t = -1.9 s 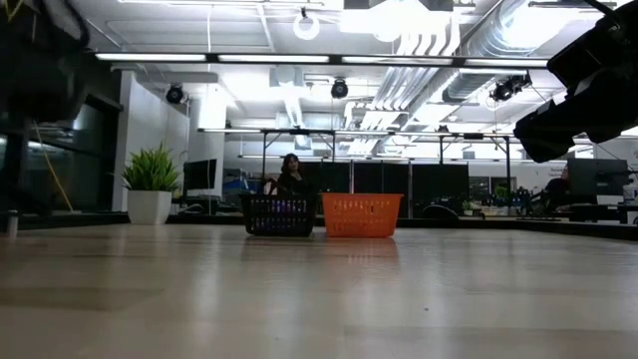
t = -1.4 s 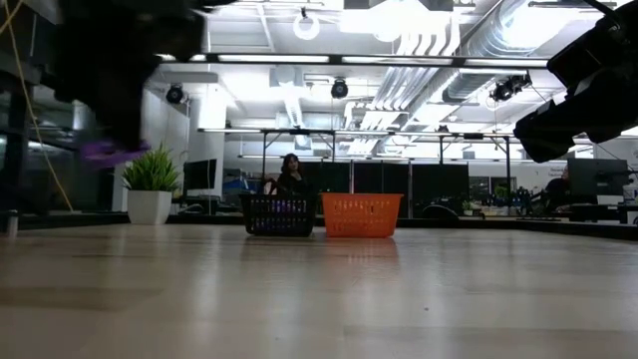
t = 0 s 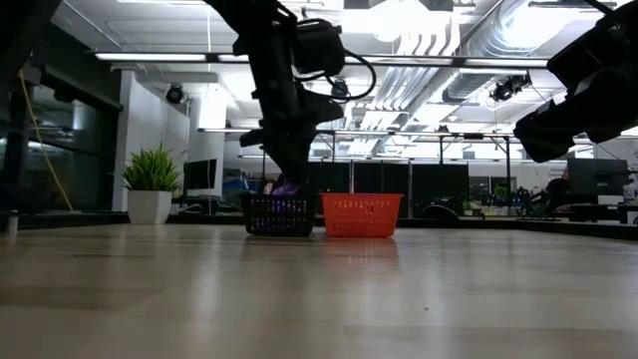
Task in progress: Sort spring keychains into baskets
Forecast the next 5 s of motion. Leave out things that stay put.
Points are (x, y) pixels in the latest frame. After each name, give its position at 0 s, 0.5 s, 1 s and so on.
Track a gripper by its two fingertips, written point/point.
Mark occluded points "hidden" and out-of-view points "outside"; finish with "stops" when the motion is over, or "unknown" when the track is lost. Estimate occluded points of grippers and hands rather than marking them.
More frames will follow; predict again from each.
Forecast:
purple spring keychain: (286, 192) (285, 203) (284, 211) stops
robot's left gripper: (294, 180)/(297, 179) (282, 181)/(292, 180) (222, 160)/(231, 158) (92, 157)/(89, 152) (35, 164)/(14, 156) (13, 208)/outside (17, 209)/outside (21, 209)/outside (18, 243)/outside (22, 244)/outside (12, 235)/(6, 235)

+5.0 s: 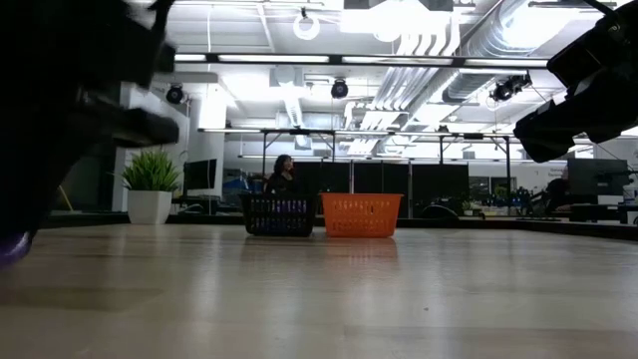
purple spring keychain: (6, 250) (176, 151) (250, 149) (292, 154) (288, 181) (286, 209) stops
robot's left gripper: (12, 235)/(6, 235) (173, 148)/(171, 147) (275, 142)/(275, 142) (277, 155)/(278, 154) (270, 161)/(274, 160) (258, 168)/(267, 167) (247, 160)/(250, 159) (190, 157)/(190, 157) (70, 156)/(70, 156) outside outside

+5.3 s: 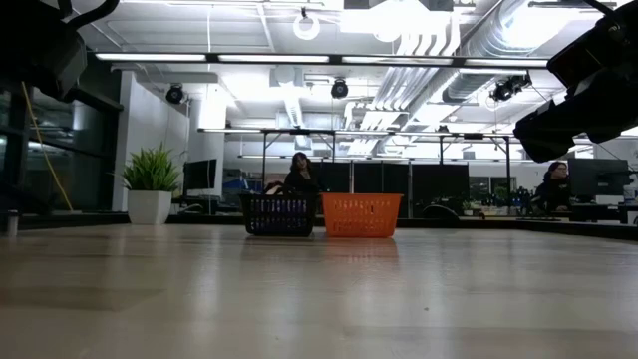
orange spring keychain: hidden hidden hidden hidden hidden hidden (291, 133) (346, 129) (356, 154) hidden hidden
robot's left gripper: outside outside outside outside outside (106, 181)/(104, 181) (292, 123)/(294, 121) (330, 132)/(332, 130) (338, 165)/(341, 164) (343, 172)/(350, 168) (347, 149)/(355, 143)

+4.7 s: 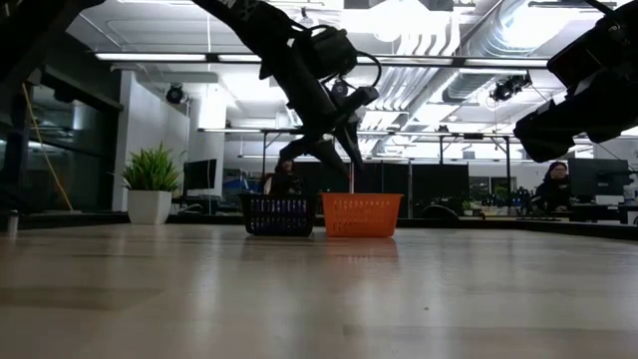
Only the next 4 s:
robot's left gripper: (343, 172)/(354, 166) (347, 117)/(351, 113) (310, 73)/(310, 73) (216, 49)/(216, 49) (163, 60)/(163, 60) (158, 87)/(158, 87) stops

